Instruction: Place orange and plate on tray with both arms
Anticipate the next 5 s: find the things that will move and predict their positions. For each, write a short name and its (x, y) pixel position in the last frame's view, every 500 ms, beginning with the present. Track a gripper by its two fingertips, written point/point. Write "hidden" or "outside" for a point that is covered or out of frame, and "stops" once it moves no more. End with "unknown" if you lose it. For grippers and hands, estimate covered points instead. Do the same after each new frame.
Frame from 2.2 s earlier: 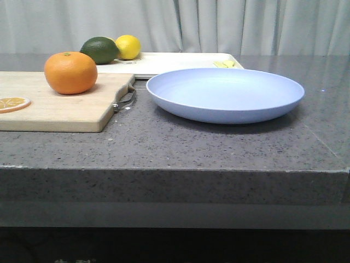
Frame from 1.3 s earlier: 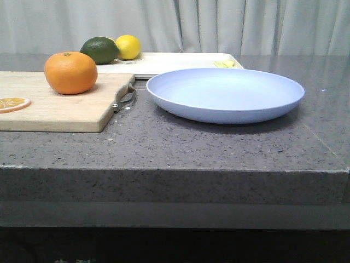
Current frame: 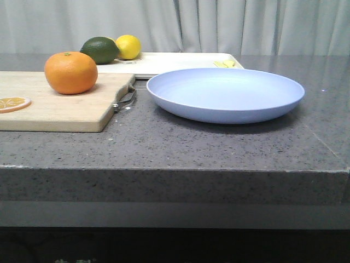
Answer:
orange: (71, 72) (71, 72) (71, 72) (71, 72) (71, 72) (71, 72) (69, 72) (100, 61) (173, 37) (193, 54) (212, 72)
robot's left gripper: outside outside outside outside (23, 66)/(66, 62) (90, 98)/(126, 97) (96, 123)/(130, 123) (100, 107)/(130, 106) (197, 84)/(232, 84) (259, 122)/(298, 129) (248, 86)/(296, 95)

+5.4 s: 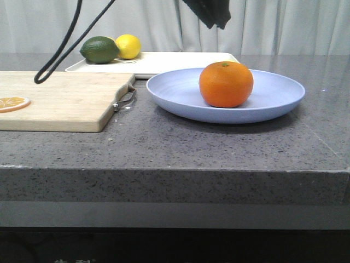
orange: (226, 84) (226, 84) (226, 84) (226, 84) (226, 84) (226, 84) (226, 84) (225, 84) (210, 72) (186, 54) (158, 47)
light blue plate: (225, 95) (225, 95) (225, 95) (225, 95) (225, 95) (225, 95) (225, 95) (225, 95) (214, 82) (197, 61) (174, 50)
robot's left gripper: (261, 66)/(271, 67) (241, 74)/(241, 74) (162, 42)/(162, 42) outside outside stops
robot's right gripper: outside outside outside outside outside outside (279, 63)/(323, 70) (276, 85)/(309, 90) (287, 81)/(291, 82) (260, 41)/(263, 42) (223, 30)/(225, 32)

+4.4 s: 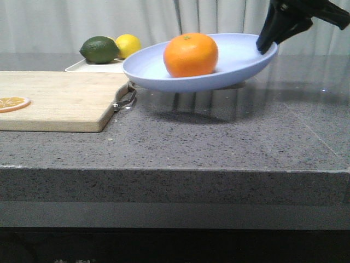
orange: (190, 55) (162, 48) (145, 48) (144, 53) (142, 55) stops
light blue plate: (200, 62) (177, 51) (163, 50) (163, 56) (162, 60) stops
robot's right gripper: (267, 47)/(271, 48) (227, 29)/(229, 30) (212, 47)/(214, 48) (211, 55)/(213, 57) (208, 42)/(219, 50) outside outside outside outside stops

